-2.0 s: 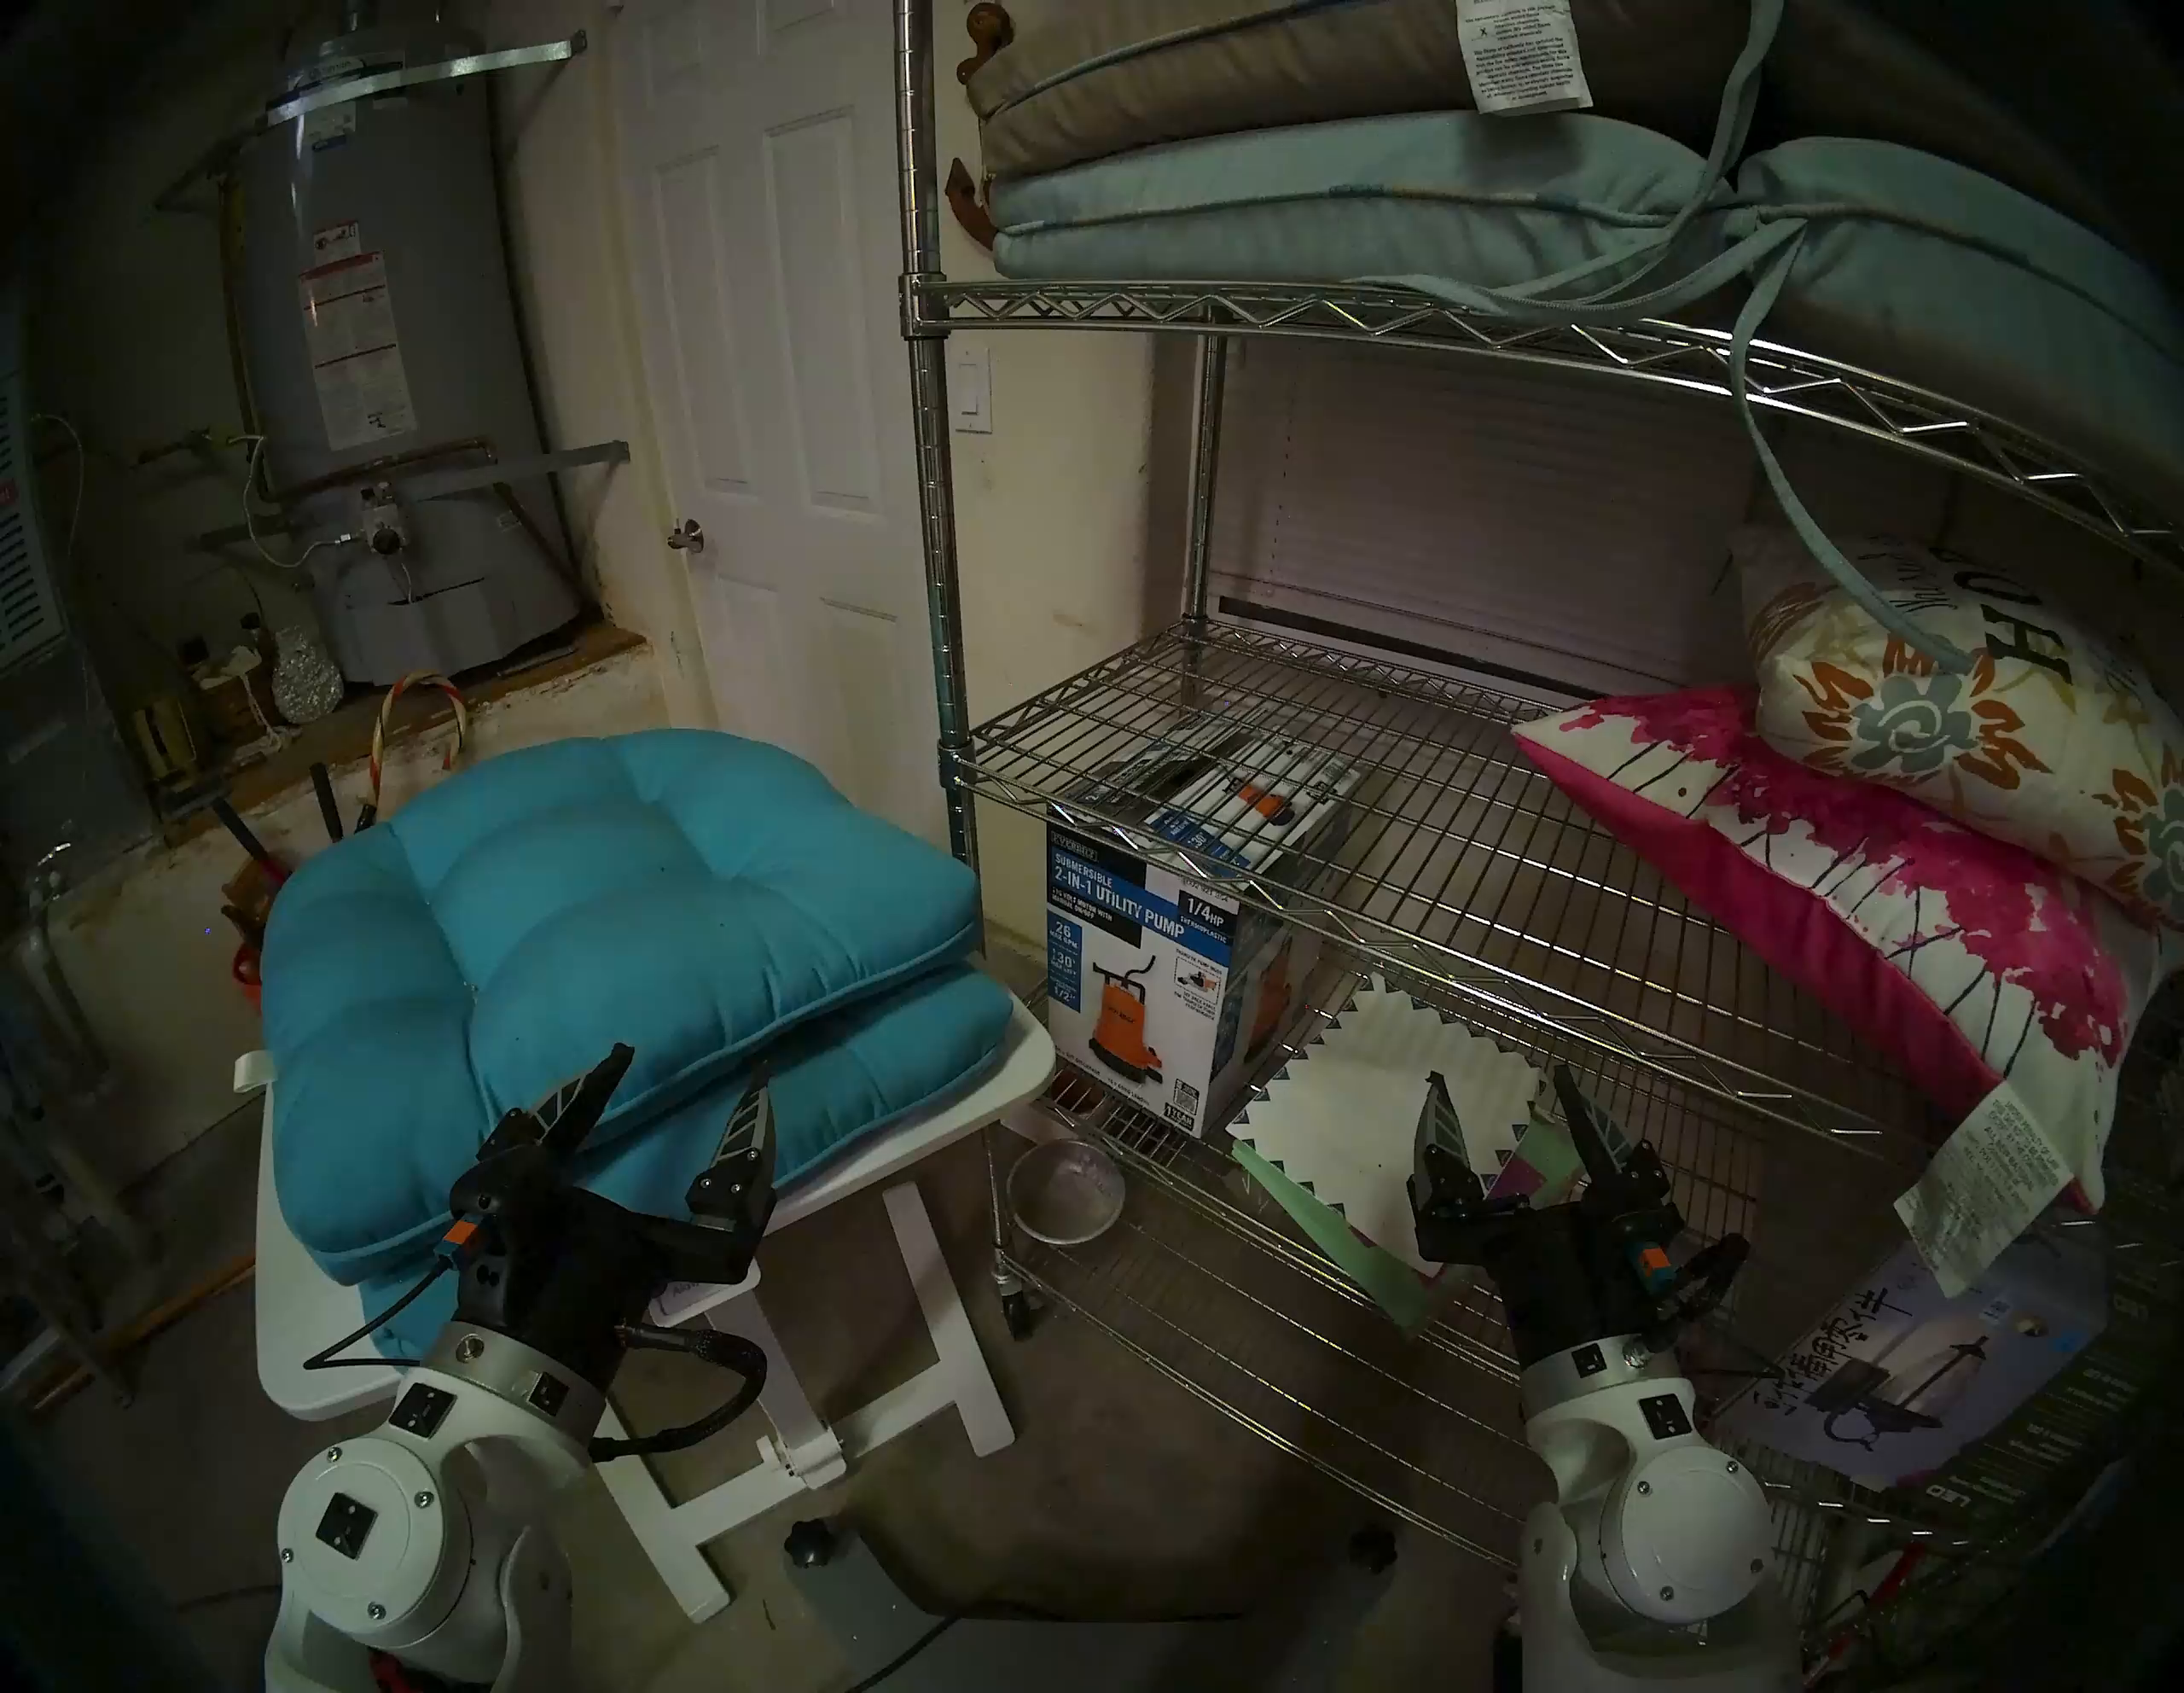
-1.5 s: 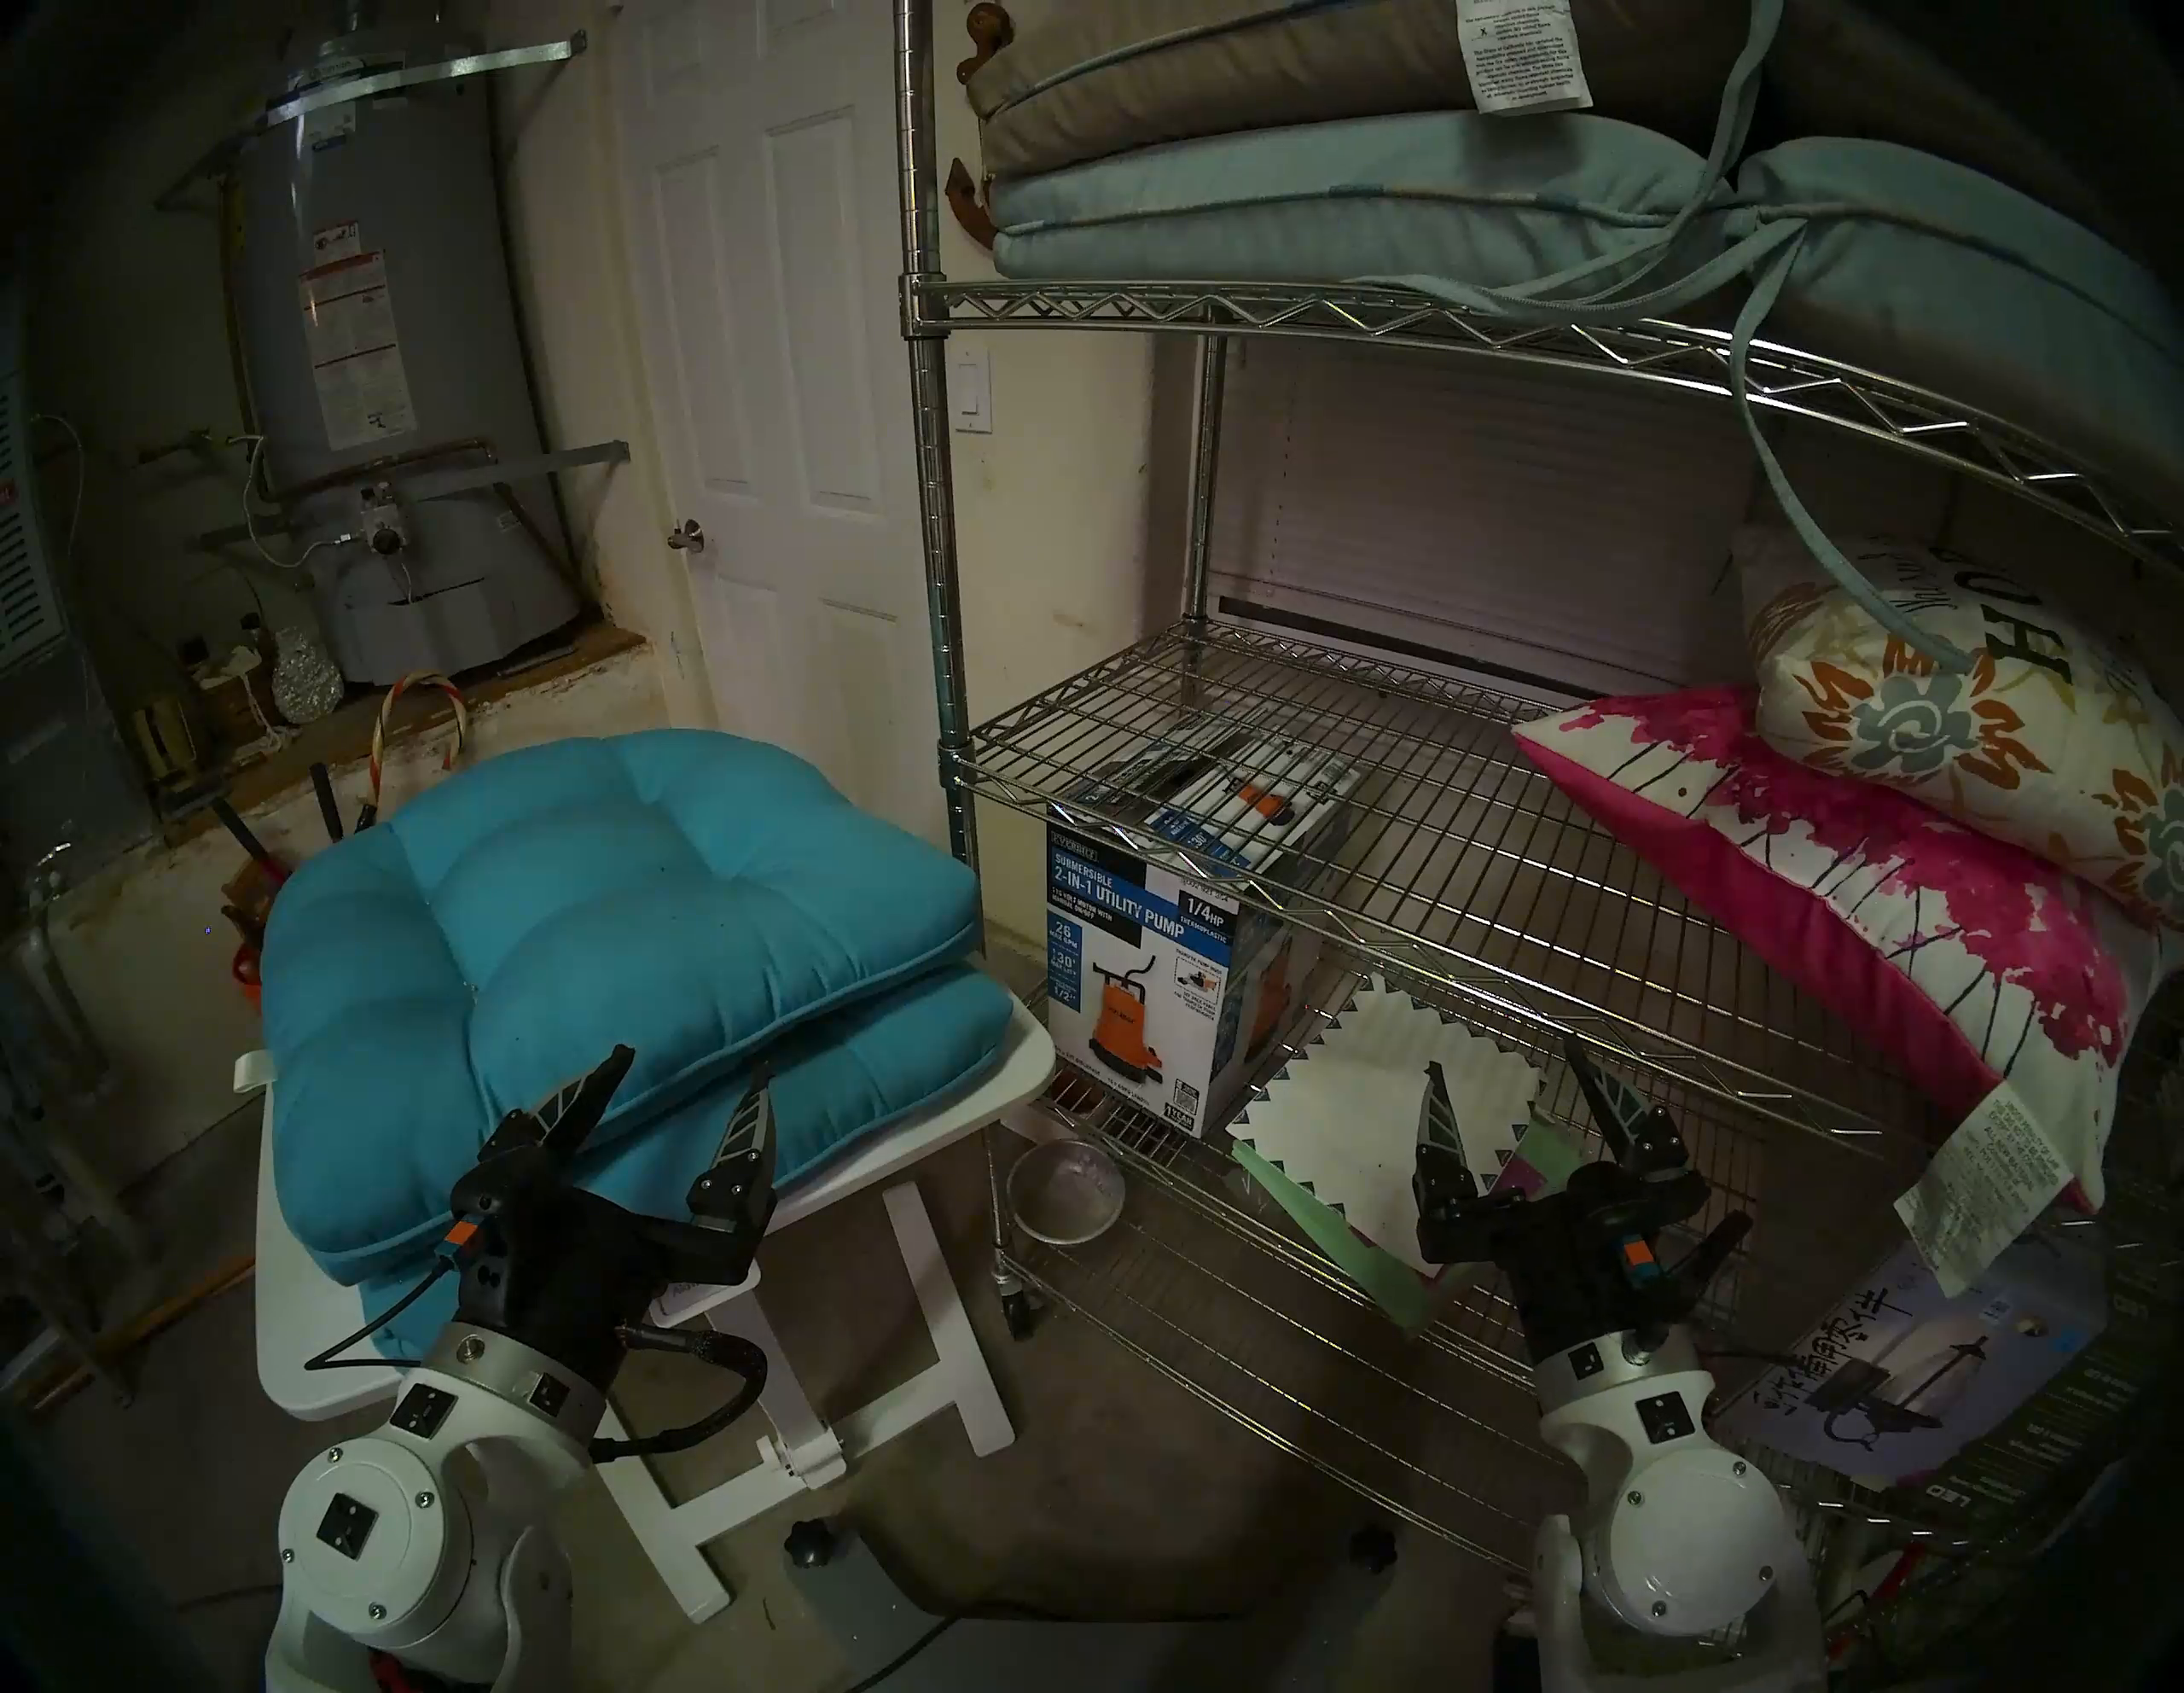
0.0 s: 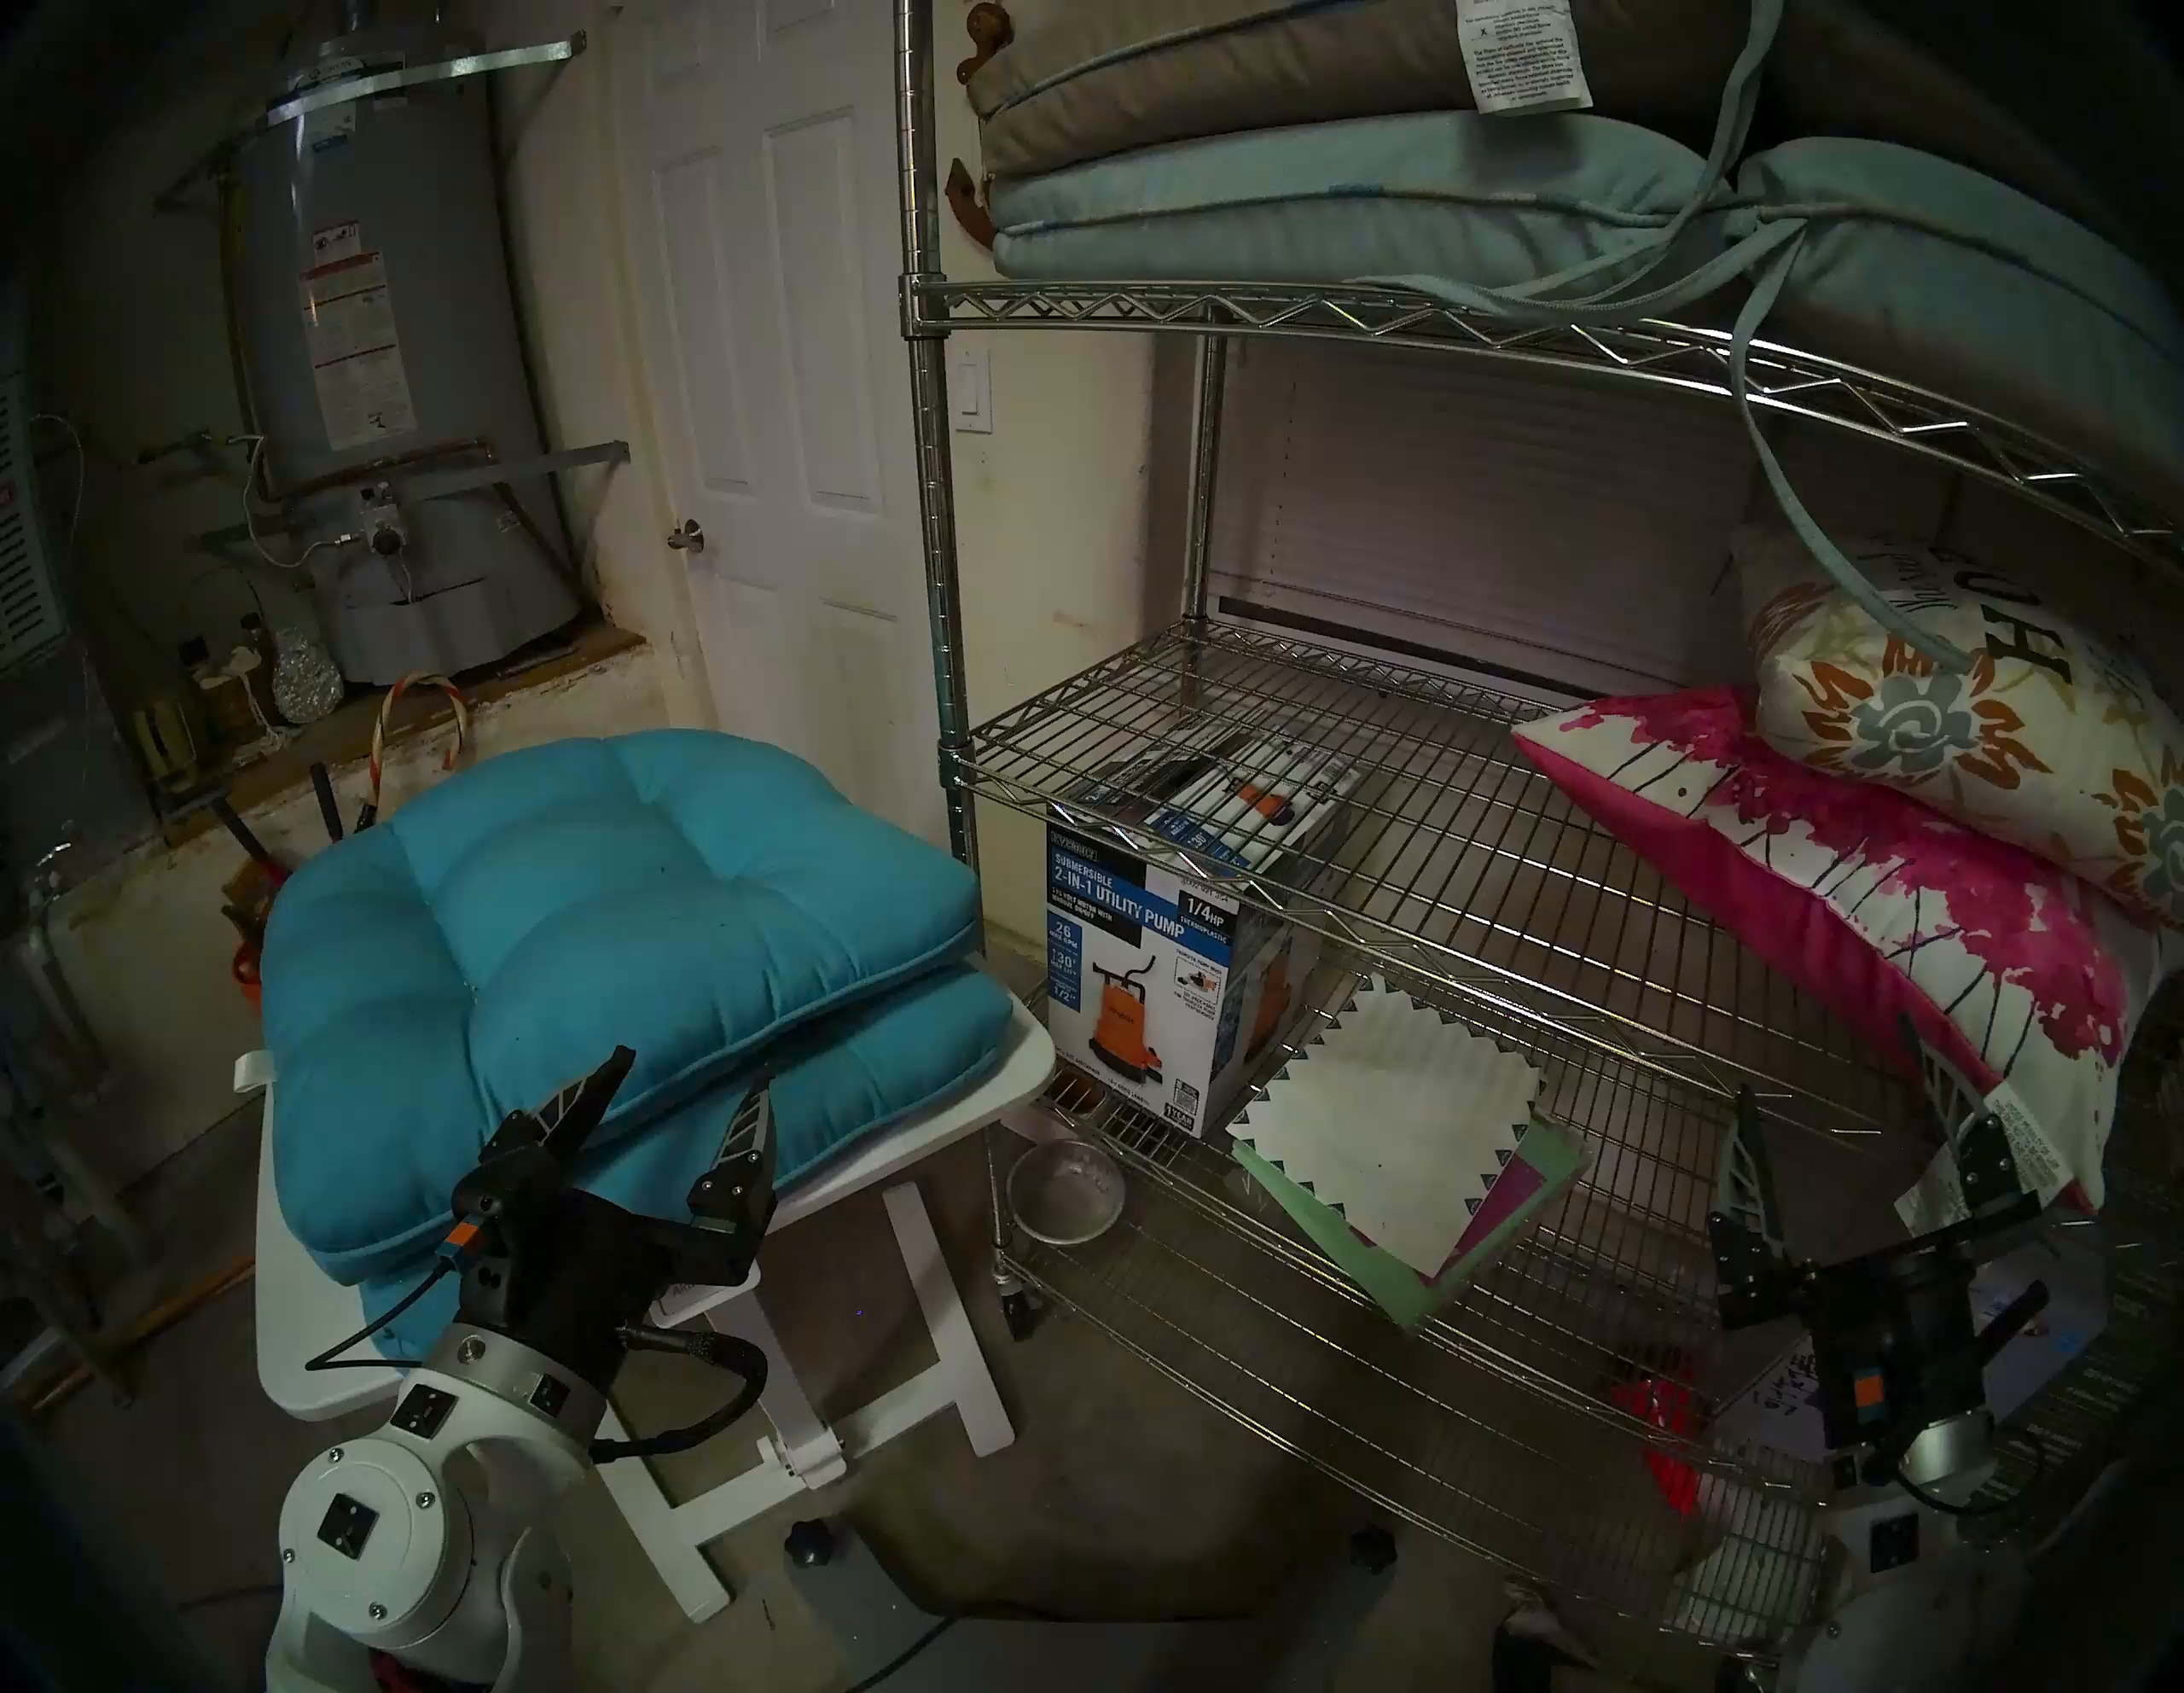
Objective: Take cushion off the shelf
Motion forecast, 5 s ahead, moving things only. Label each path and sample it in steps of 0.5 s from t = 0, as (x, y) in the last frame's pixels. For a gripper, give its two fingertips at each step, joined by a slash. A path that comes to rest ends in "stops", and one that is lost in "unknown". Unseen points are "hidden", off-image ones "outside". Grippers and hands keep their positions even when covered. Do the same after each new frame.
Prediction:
floral lettered cushion: (1976, 724) (1976, 724) (1976, 724) (1976, 724) (1986, 713) (1979, 683) (1961, 684) (1867, 672) (1747, 650) (1581, 645) (1379, 693)
pink and white cushion: (1877, 898) (1877, 898) (1877, 898) (1877, 898) (1877, 884) (1873, 860) (1859, 858) (1845, 849) stops
robot's right gripper: (1909, 1035)/(1756, 1094) (1998, 952)/(1863, 1019) (2032, 869)/(1934, 948) outside/(1982, 865) outside/(1991, 816) outside/(2002, 760) (1971, 714)/(1967, 718) (1853, 700)/(1849, 704) (1714, 664)/(1710, 668) (1529, 655)/(1524, 659) (1325, 719)/(1322, 723)

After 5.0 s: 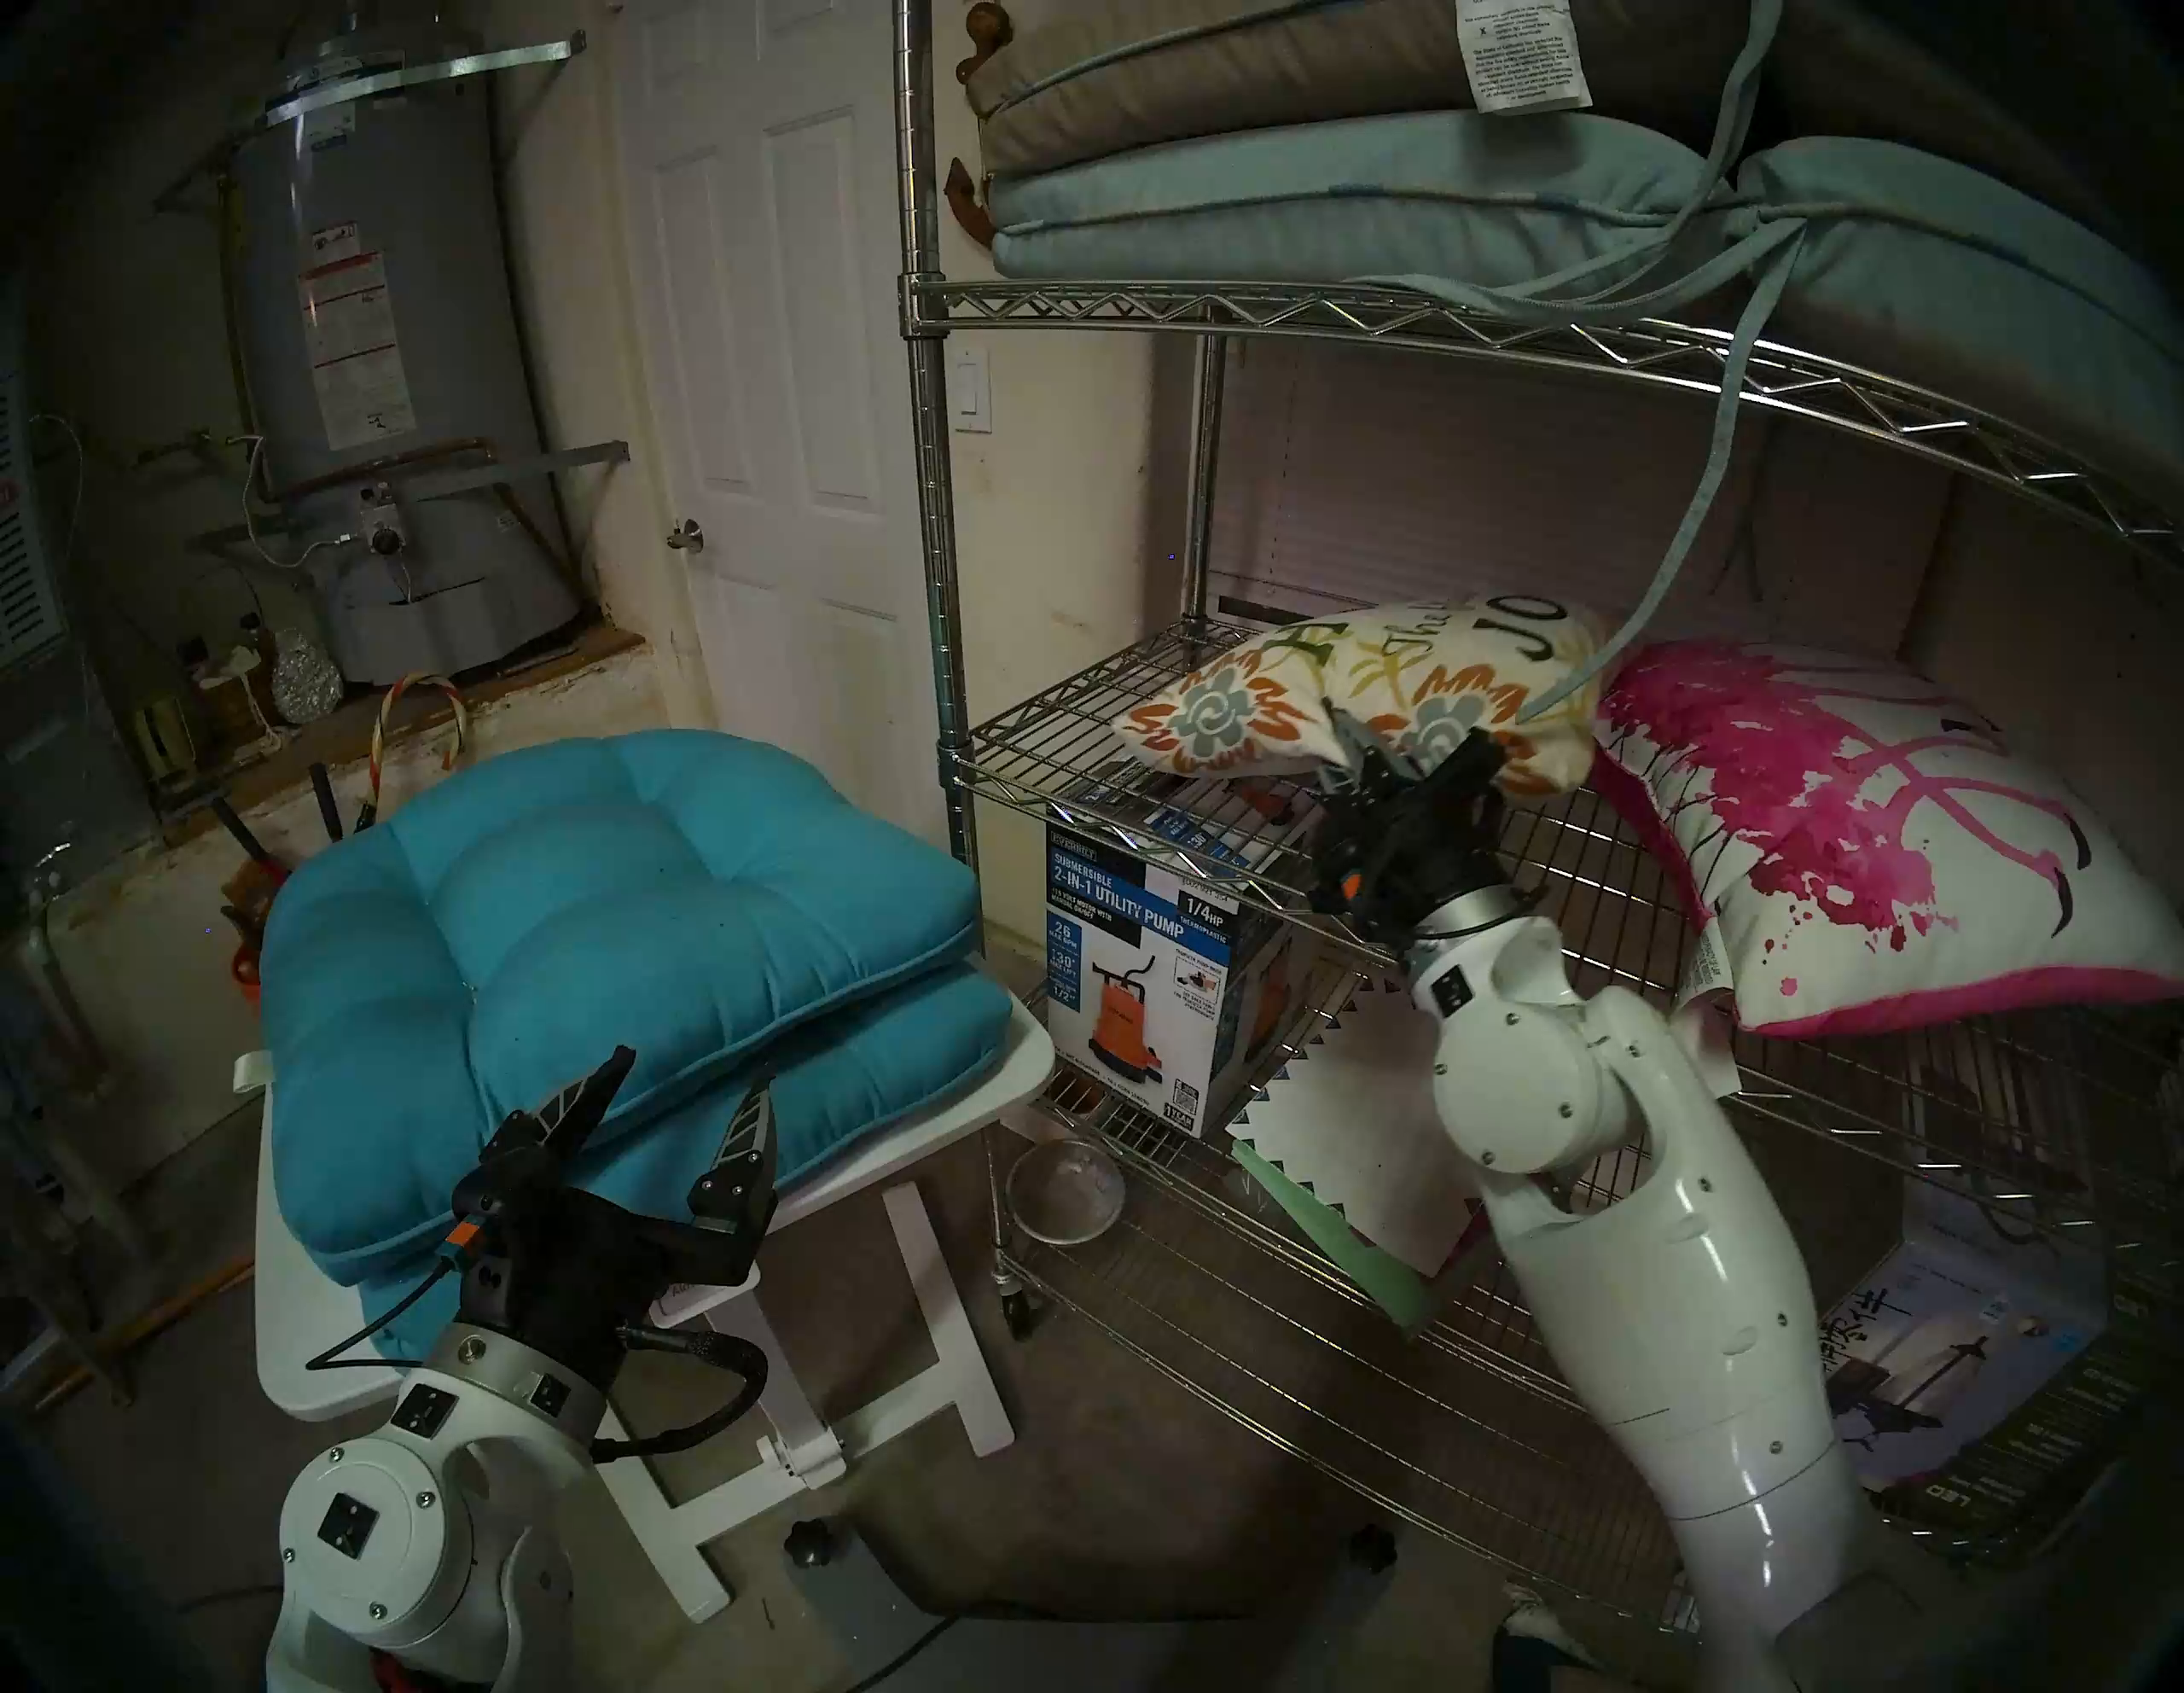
floral lettered cushion: (1379, 693) (1313, 703) (1284, 709) (1301, 722) (1314, 738) stops
robot's left gripper: (633, 1065)/(761, 1081) (633, 1065)/(761, 1081) (632, 1065)/(761, 1081) (633, 1065)/(761, 1081) (633, 1066)/(761, 1082) (634, 1065)/(762, 1081) (635, 1063)/(762, 1079) (635, 1063)/(762, 1079) (694, 1018)/(828, 1062) (771, 969)/(889, 1063) (840, 902)/(926, 1009)
robot's right gripper: (1325, 719)/(1322, 723) (1247, 740)/(1244, 744) (1234, 718)/(1231, 722) (1343, 695)/(1279, 773) (1320, 768)/(1251, 855) (1379, 785)/(1300, 878) (1507, 753)/(1408, 852) (1593, 792)/(1487, 894) (1620, 871)/(1515, 970) (1637, 899)/(1530, 998) (1649, 912)/(1539, 1010)

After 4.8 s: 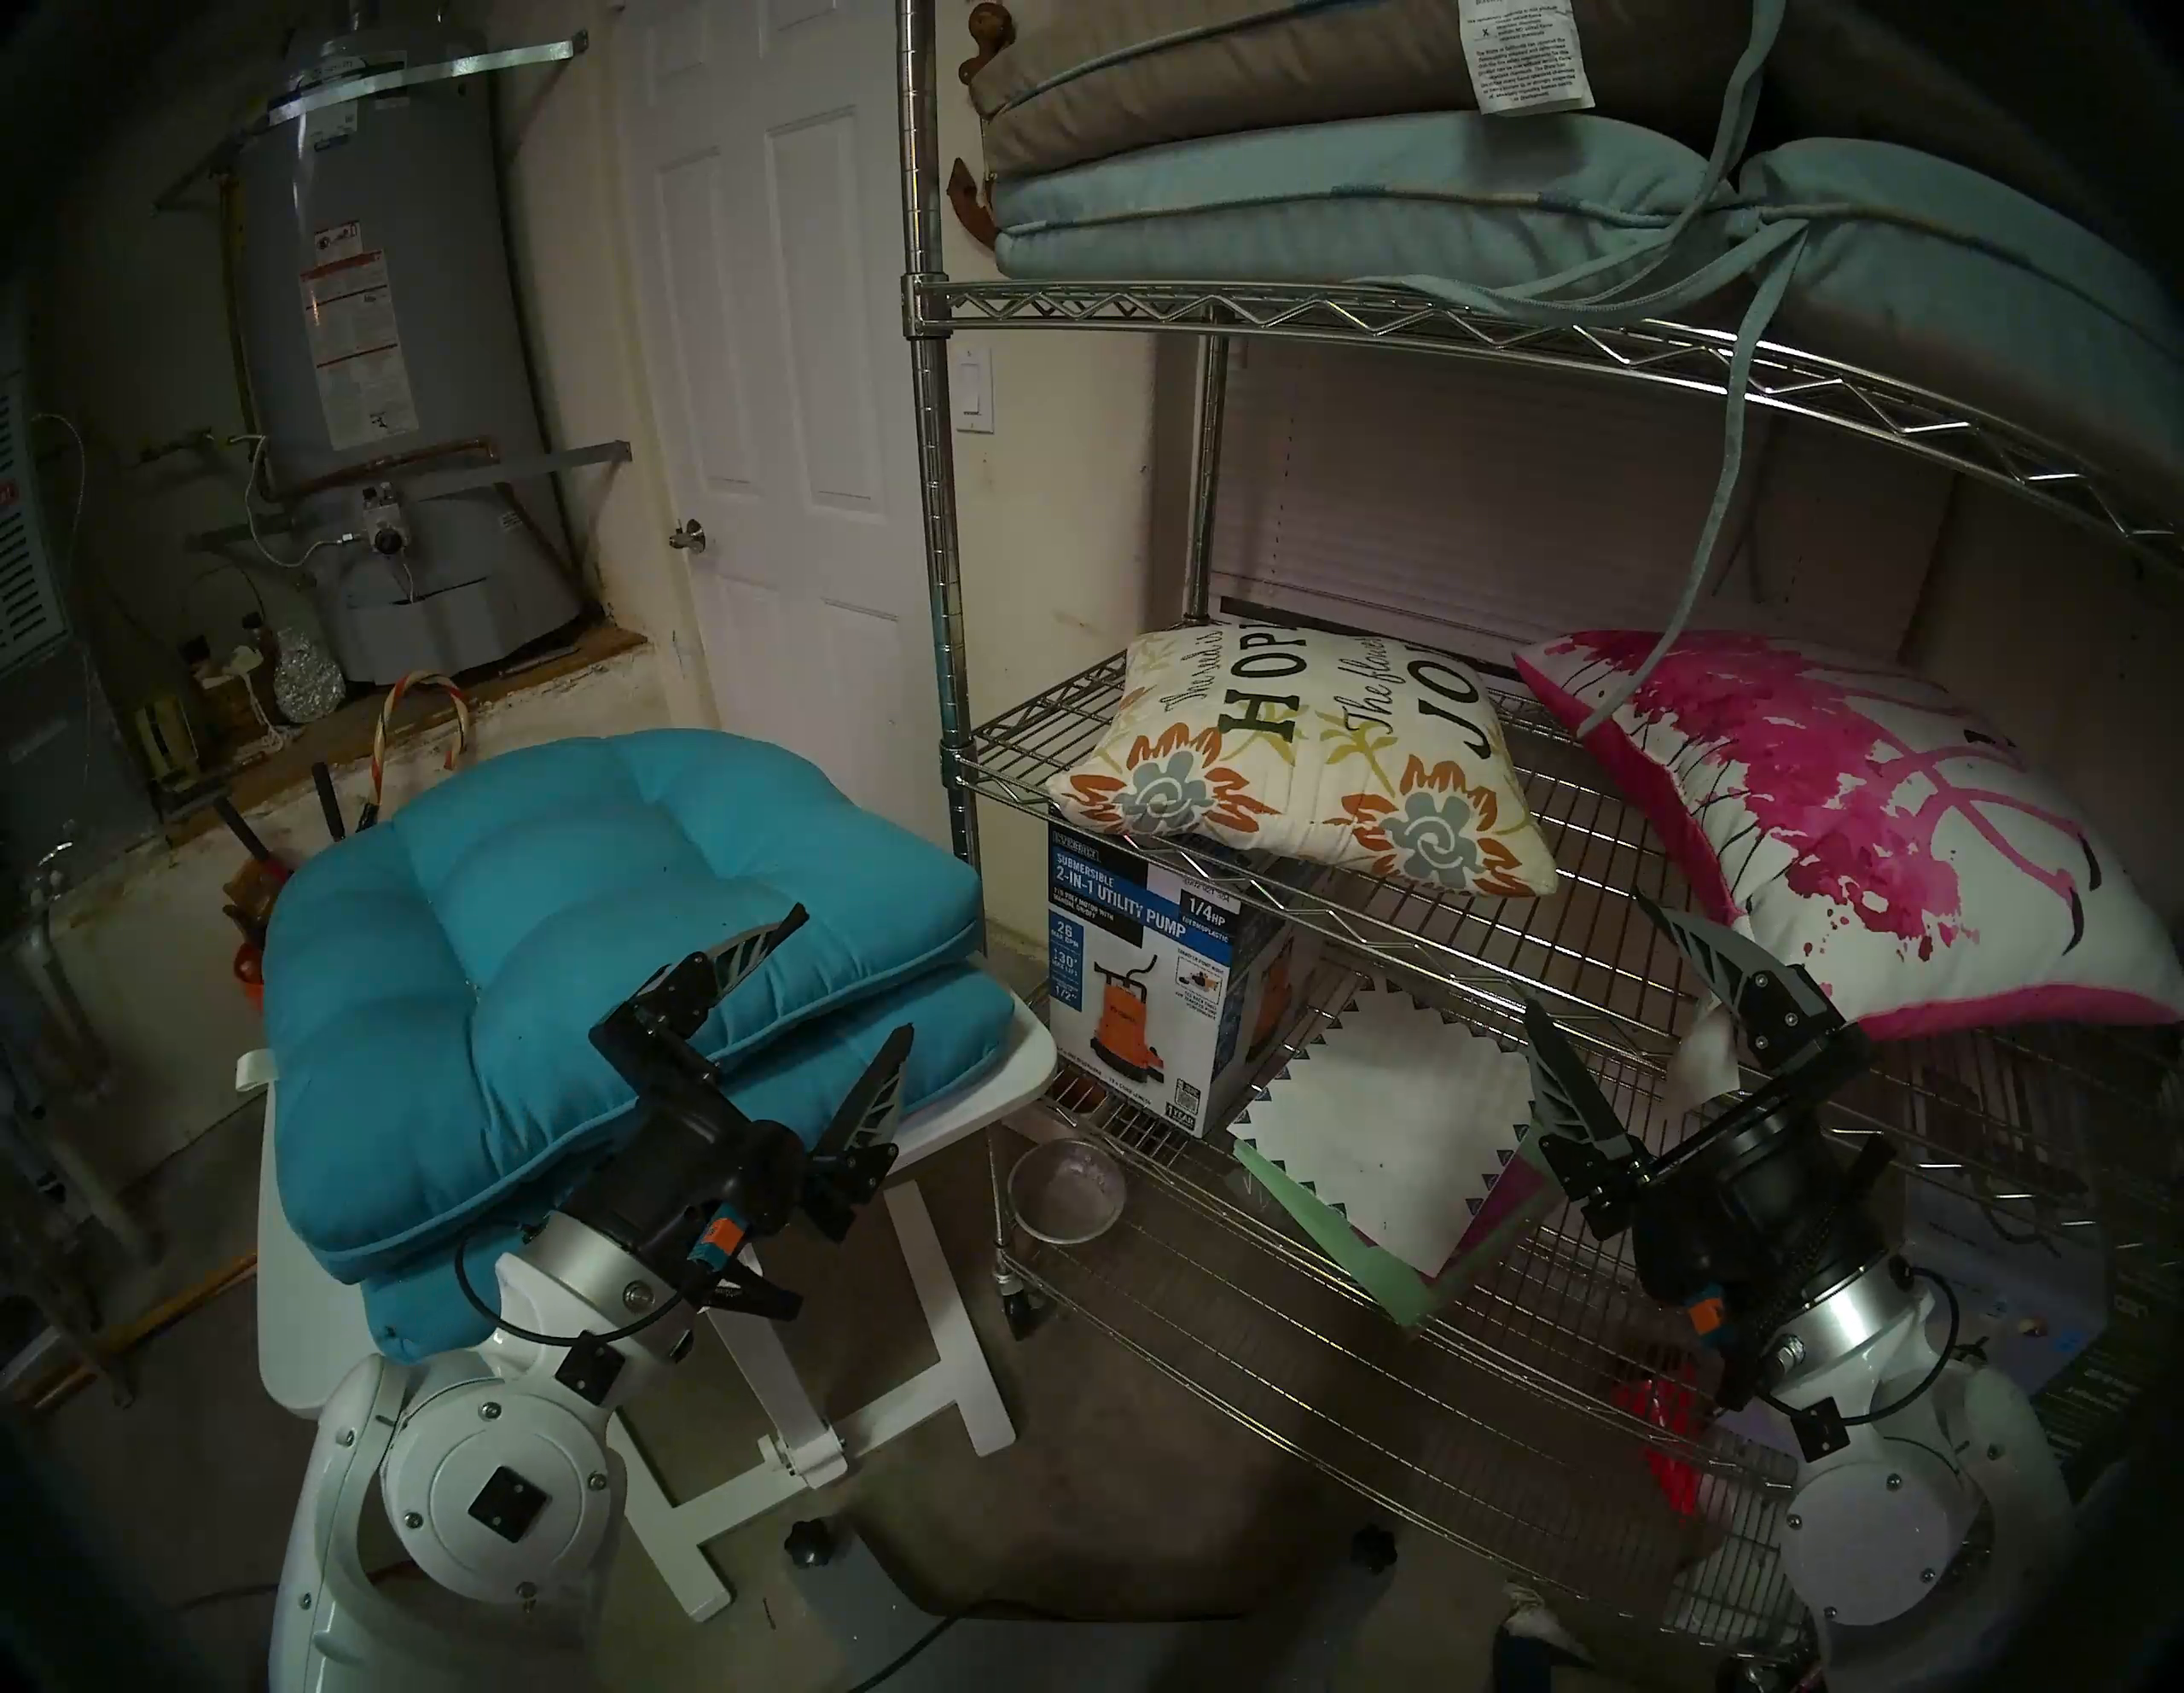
floral lettered cushion: (1307, 747) (1307, 747) (1307, 747) (1307, 747) (1308, 747) (1309, 746) (1310, 745) (1309, 746) (1299, 743) (1267, 743) (1220, 759)
robot's left gripper: (800, 929)/(899, 1033) (913, 869)/(984, 977) (1015, 836)/(1064, 941) (1126, 780)/(1154, 886) (1201, 749)/(1210, 853) (1200, 724)/(1204, 827) (1208, 713)/(1212, 814) (1215, 734)/(1218, 832) (1205, 752)/(1206, 760) (1147, 707)/(1149, 718) (1076, 735)/(1080, 746)

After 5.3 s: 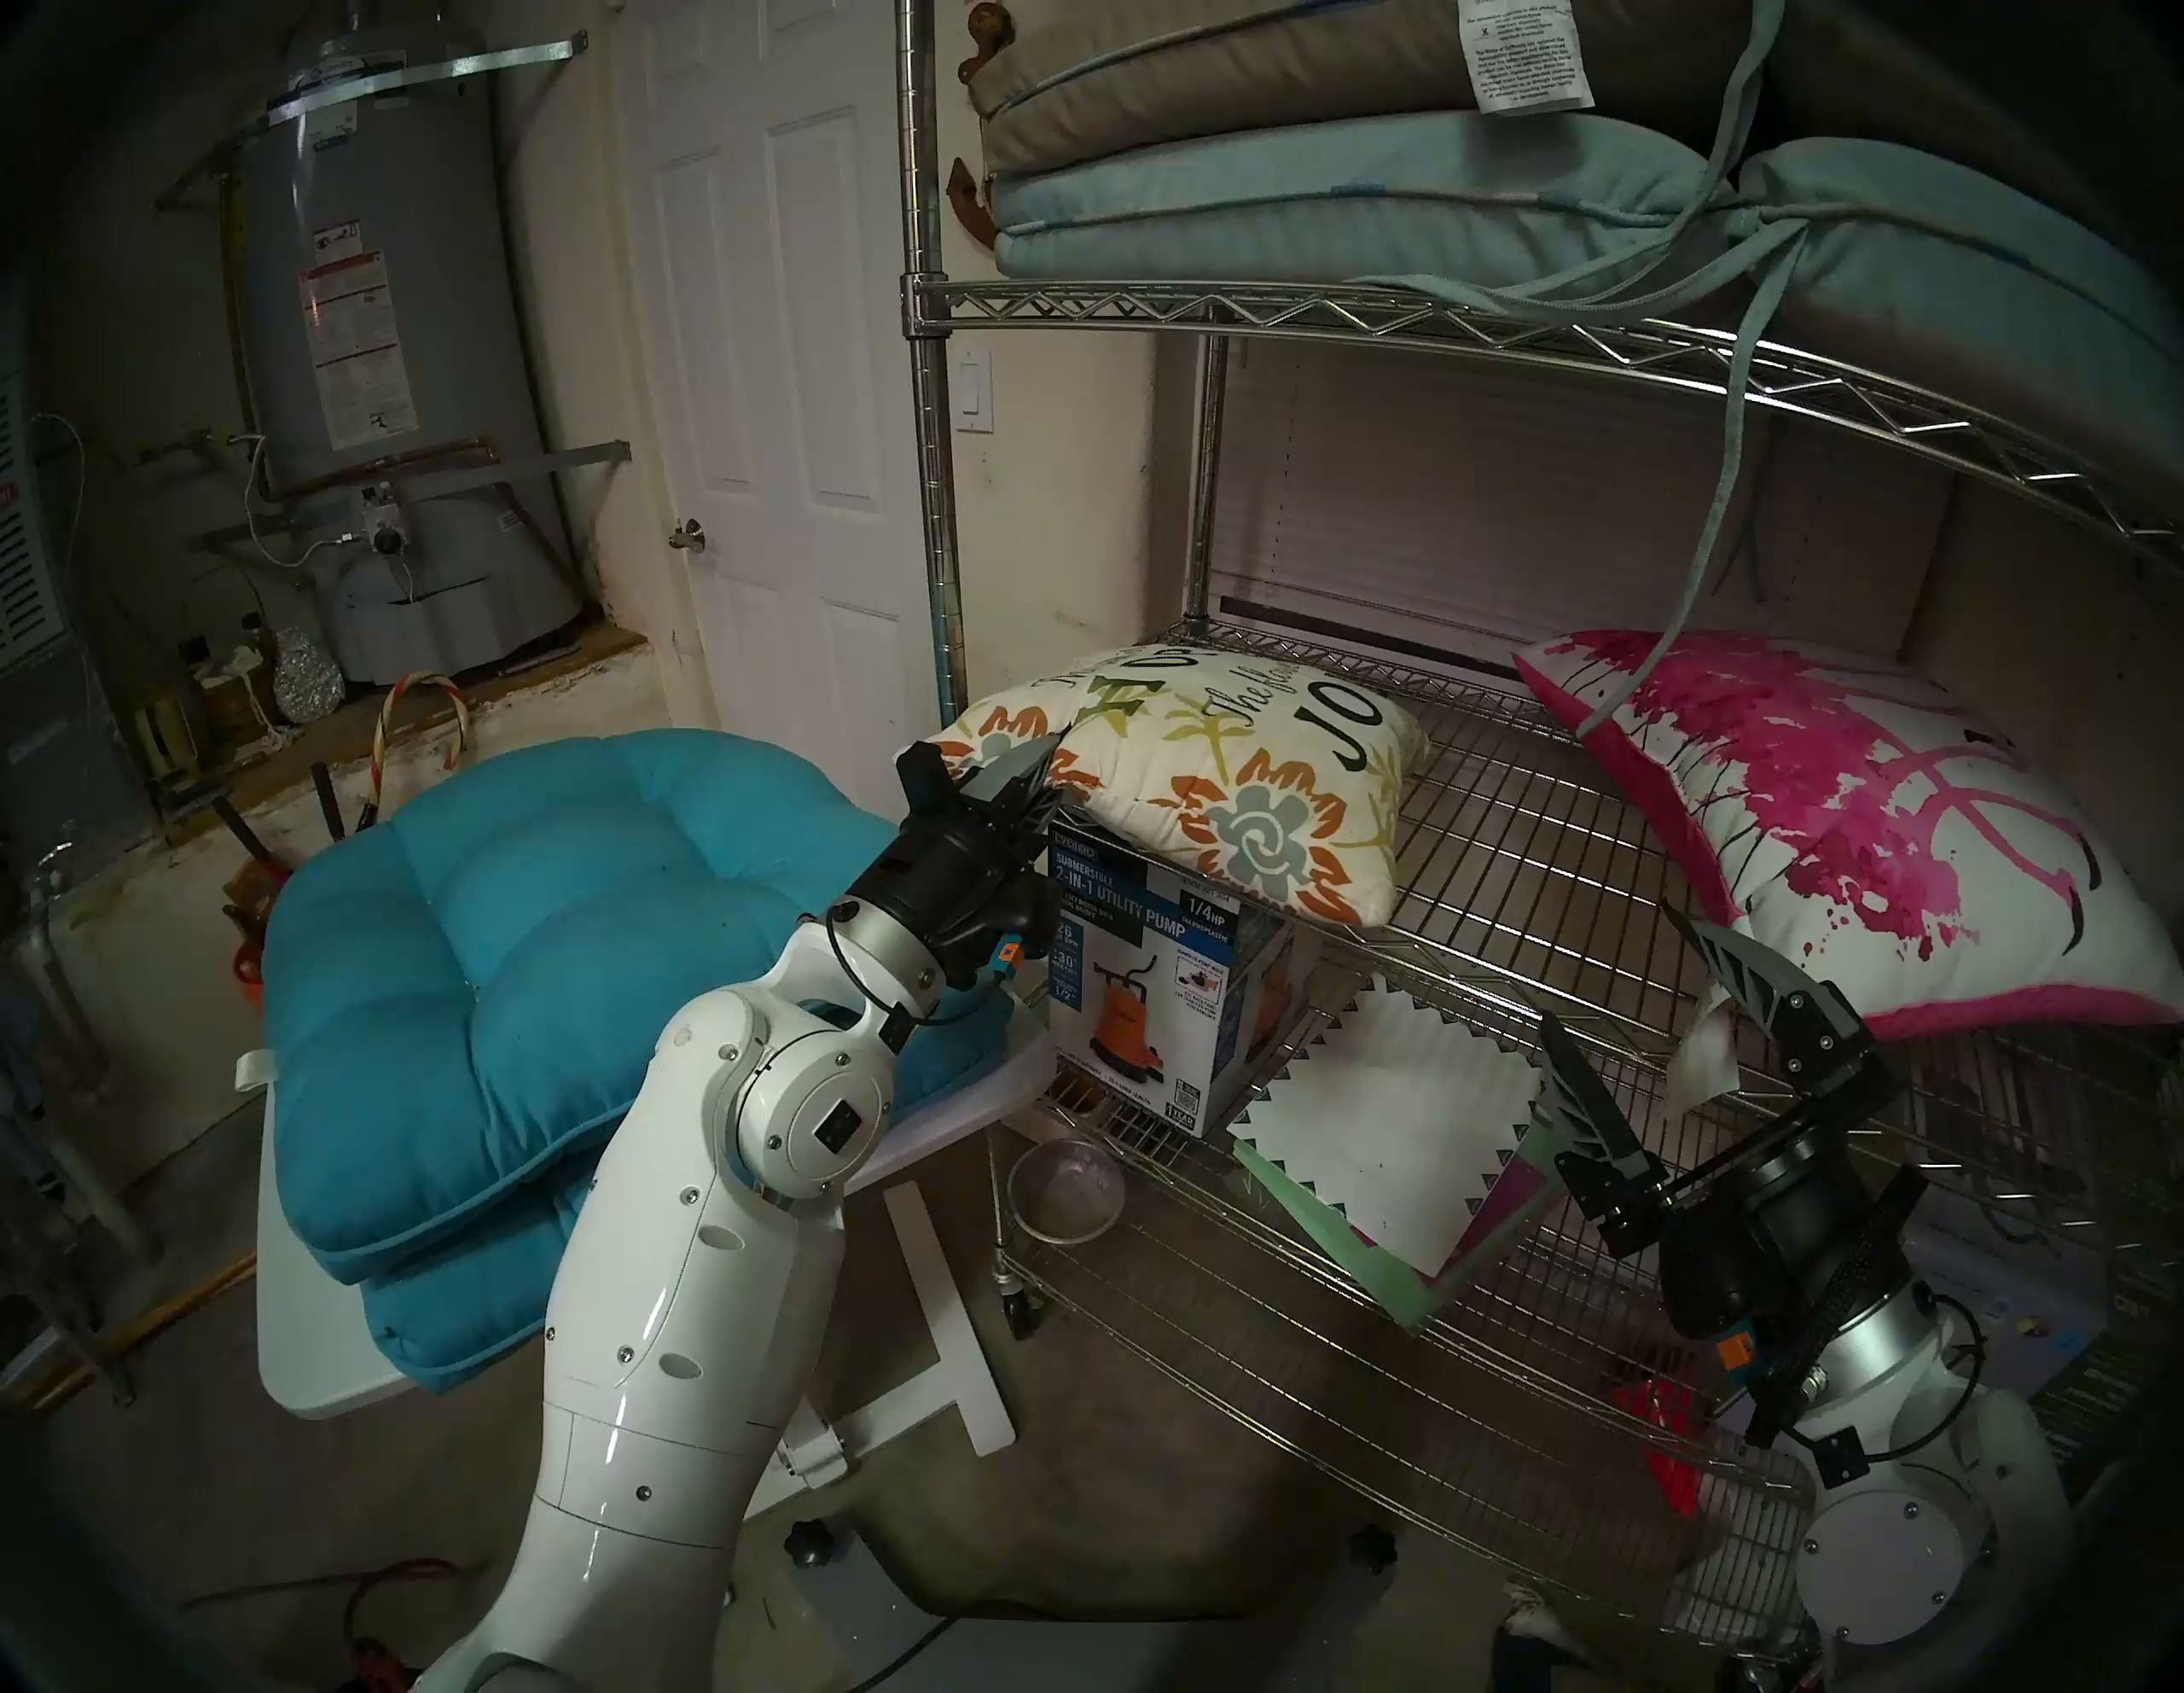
floral lettered cushion: (1191, 768) (1165, 751) (1178, 733) (1201, 715) (1224, 697) stops
robot's left gripper: (1063, 742)/(1067, 752) (999, 741)/(1003, 750) (1041, 727)/(1044, 736) (1089, 706)/(1092, 715) (1080, 627)/(1104, 703) (1078, 671)/(1113, 753) (1073, 700)/(1117, 782) (1040, 720)/(1098, 803) (992, 747)/(1063, 832) (949, 768)/(1034, 859) (927, 795)/(1012, 898)

